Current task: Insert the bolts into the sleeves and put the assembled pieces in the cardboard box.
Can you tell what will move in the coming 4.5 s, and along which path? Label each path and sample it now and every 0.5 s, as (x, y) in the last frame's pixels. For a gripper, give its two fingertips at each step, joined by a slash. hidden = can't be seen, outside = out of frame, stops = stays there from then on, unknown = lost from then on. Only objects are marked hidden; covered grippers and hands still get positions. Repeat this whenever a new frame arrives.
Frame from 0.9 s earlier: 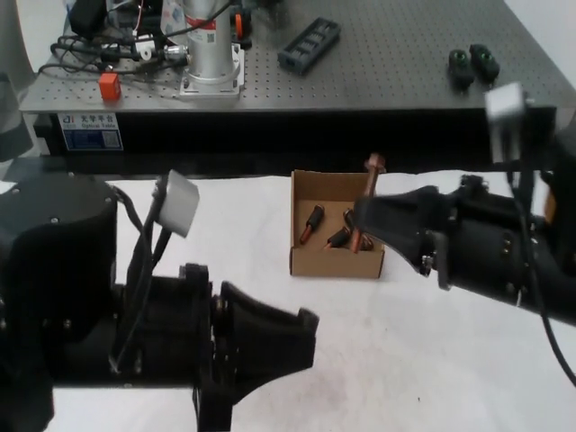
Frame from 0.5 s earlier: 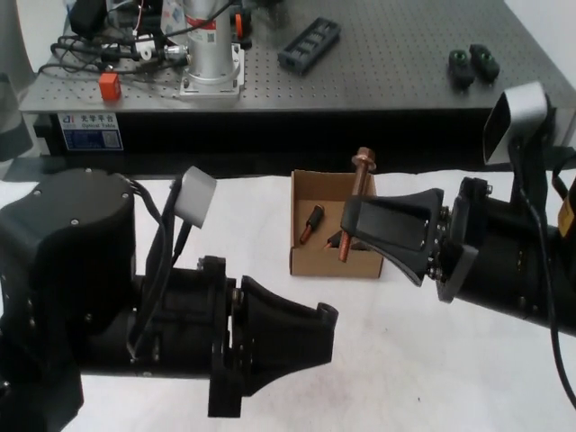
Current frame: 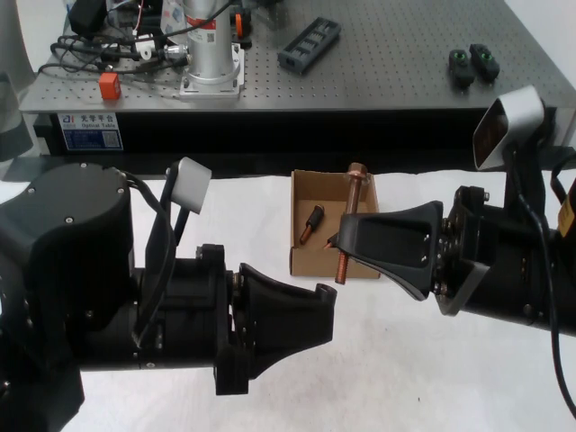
copper flange bolt: (350, 222) (349, 227) (343, 233) (337, 239) (317, 190) (318, 180) (329, 217) (328, 229) stops
black cylindrical sleeve: (323, 311) (325, 313) (326, 309) (328, 305) (314, 212) (319, 174) (331, 211) (331, 225) stops
left gripper: (331, 310)/(330, 325) (333, 311)/(332, 328) (334, 308)/(333, 324) (336, 304)/(335, 319) (317, 212)/(322, 226) (315, 176)/(329, 182) (321, 209)/(353, 200) (299, 157)/(347, 141) (218, 170)/(258, 194) (151, 225)/(178, 288)
right gripper: (343, 230)/(339, 235) (342, 234)/(338, 239) (337, 241)/(333, 247) (331, 248)/(328, 255) (391, 212)/(386, 219) (438, 220)/(433, 226) (451, 251)/(447, 256) (466, 243)/(462, 248) (504, 261)/(499, 268) (531, 286)/(526, 294)

